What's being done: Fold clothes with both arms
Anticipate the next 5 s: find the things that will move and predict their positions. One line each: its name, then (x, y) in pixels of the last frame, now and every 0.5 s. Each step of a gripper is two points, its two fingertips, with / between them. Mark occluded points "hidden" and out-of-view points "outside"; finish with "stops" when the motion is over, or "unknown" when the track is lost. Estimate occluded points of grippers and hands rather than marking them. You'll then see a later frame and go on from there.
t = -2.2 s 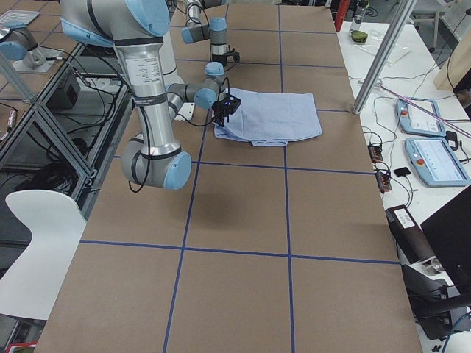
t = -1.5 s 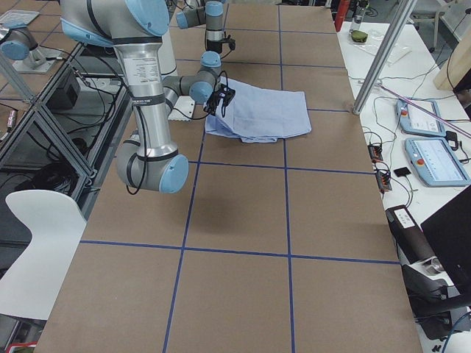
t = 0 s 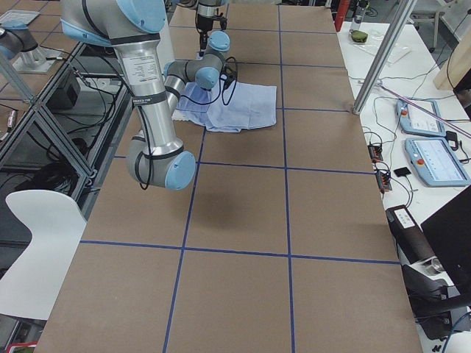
light blue shirt: (228, 104) (234, 105) (240, 105) (244, 105) (246, 105) stops
robot's left gripper: (202, 56)/(202, 56) (220, 57)/(220, 57) (238, 63)/(238, 63) (250, 68)/(250, 68) (257, 72)/(257, 72) (264, 77)/(264, 77) (266, 77)/(266, 77) (266, 76)/(267, 79) (274, 65)/(277, 71) (279, 58)/(282, 64) (279, 57)/(283, 63)
robot's right gripper: (208, 90)/(208, 90) (226, 95)/(226, 95) (240, 102)/(240, 103) (251, 99)/(251, 99) (259, 105)/(259, 105) (264, 106)/(264, 106) (267, 109)/(267, 109) (271, 106)/(268, 111) (273, 97)/(267, 109) (257, 98)/(253, 111) (247, 89)/(245, 101)

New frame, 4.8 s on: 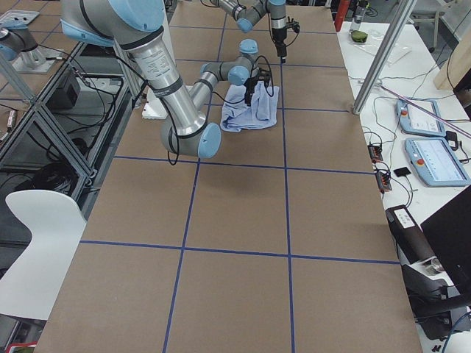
robot's right gripper: (253, 95)/(249, 107) (236, 86)/(236, 98) (230, 84)/(229, 94) (234, 88)/(232, 98) (235, 91)/(233, 101) (239, 93)/(237, 103) (248, 99)/(248, 108) (255, 101)/(255, 111) (264, 105)/(266, 112) (270, 99)/(272, 107) (256, 94)/(258, 103)

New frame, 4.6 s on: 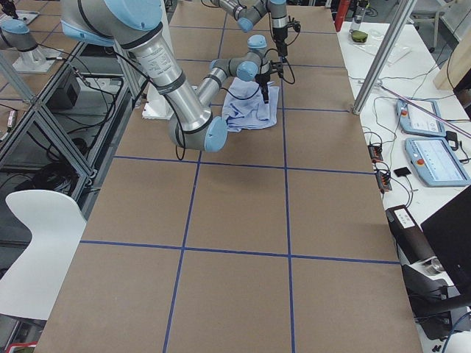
light blue shirt: (249, 106) (249, 106) (249, 106) (249, 106) (249, 106) (249, 106) (251, 107) (252, 108) (254, 109) (258, 110) (258, 110)
robot's right gripper: (267, 95)/(268, 104) (250, 94)/(253, 103) (239, 96)/(243, 102) (237, 98)/(241, 103) (233, 101)/(237, 106) (237, 104)/(237, 104) (249, 104)/(249, 104) (263, 113)/(263, 113) (272, 121)/(272, 121) (277, 120)/(280, 124) (291, 117)/(298, 129)

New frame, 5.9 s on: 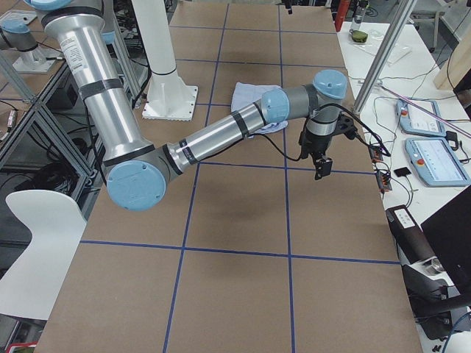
robot's left gripper: (293, 9)/(291, 17) outside outside outside outside outside outside stops
robot's right gripper: (305, 155)/(318, 174) (294, 181)/(305, 203) (282, 193)/(291, 217) (260, 217)/(265, 243) (249, 226)/(250, 253) (249, 226)/(247, 253) (249, 230)/(246, 257) (251, 232)/(250, 259) (257, 227)/(255, 253) stops

